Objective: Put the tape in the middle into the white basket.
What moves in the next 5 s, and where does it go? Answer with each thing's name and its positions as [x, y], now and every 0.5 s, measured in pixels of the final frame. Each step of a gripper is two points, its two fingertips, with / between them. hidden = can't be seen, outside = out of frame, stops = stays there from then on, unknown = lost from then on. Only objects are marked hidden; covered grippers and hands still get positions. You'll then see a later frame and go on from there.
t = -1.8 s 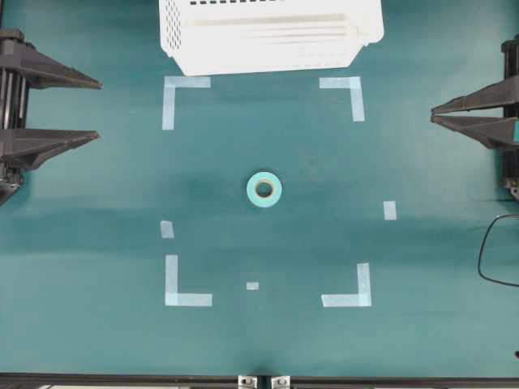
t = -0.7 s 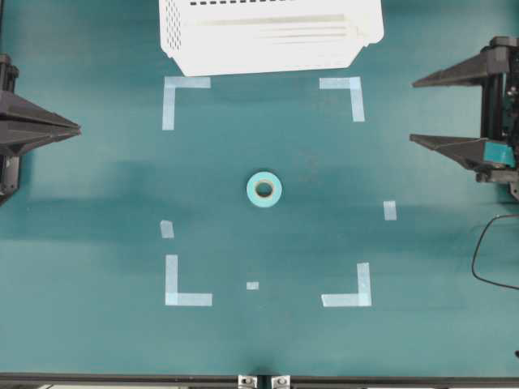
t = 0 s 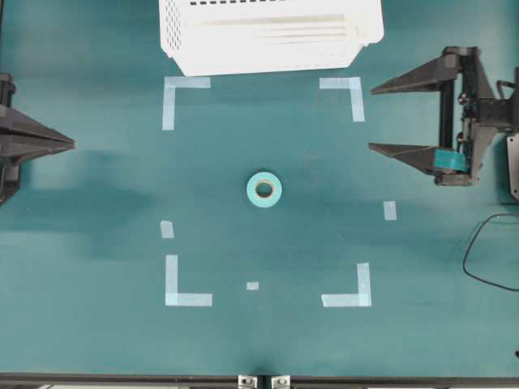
right gripper: [371, 92]/[369, 146] [332, 106]/[331, 156] [315, 121]/[315, 169] [299, 135]/[300, 183] [286, 149]/[288, 195] [277, 158]/[278, 202] [269, 162]/[269, 204] [266, 166]/[266, 207] [262, 169]/[263, 209] [260, 169]/[260, 208] [259, 169]/[259, 207]

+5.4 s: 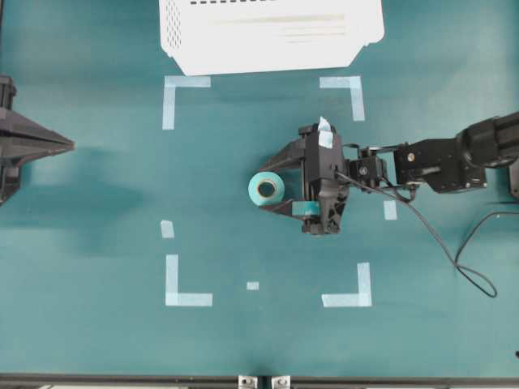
teal tape roll: [266, 189] [267, 185] [272, 167] [279, 146] [295, 95] [314, 41] [327, 13] [330, 13] [324, 40] stops
right gripper: [259, 170]/[259, 207] [259, 165]/[259, 204] [264, 145]/[264, 187] [271, 124]/[269, 167] [290, 73]/[284, 114] [313, 20]/[301, 60] [328, 3]/[312, 27] [338, 0]/[318, 11] [341, 0]/[317, 18] [341, 4]/[322, 46] [362, 44]/[352, 92]

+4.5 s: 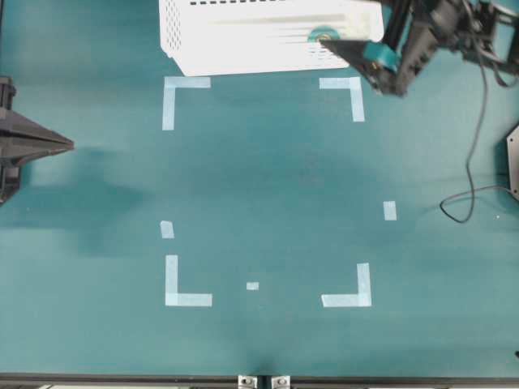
right gripper: [339, 0]/[319, 41] [360, 40]/[349, 88] [381, 81]/[379, 135] [407, 101]/[409, 156] [433, 104]/[435, 158] [446, 106]/[447, 159] [444, 113]/[444, 163] [444, 118]/[444, 165] [447, 120]/[447, 167] [448, 121]/[448, 168] [447, 125]/[448, 171]

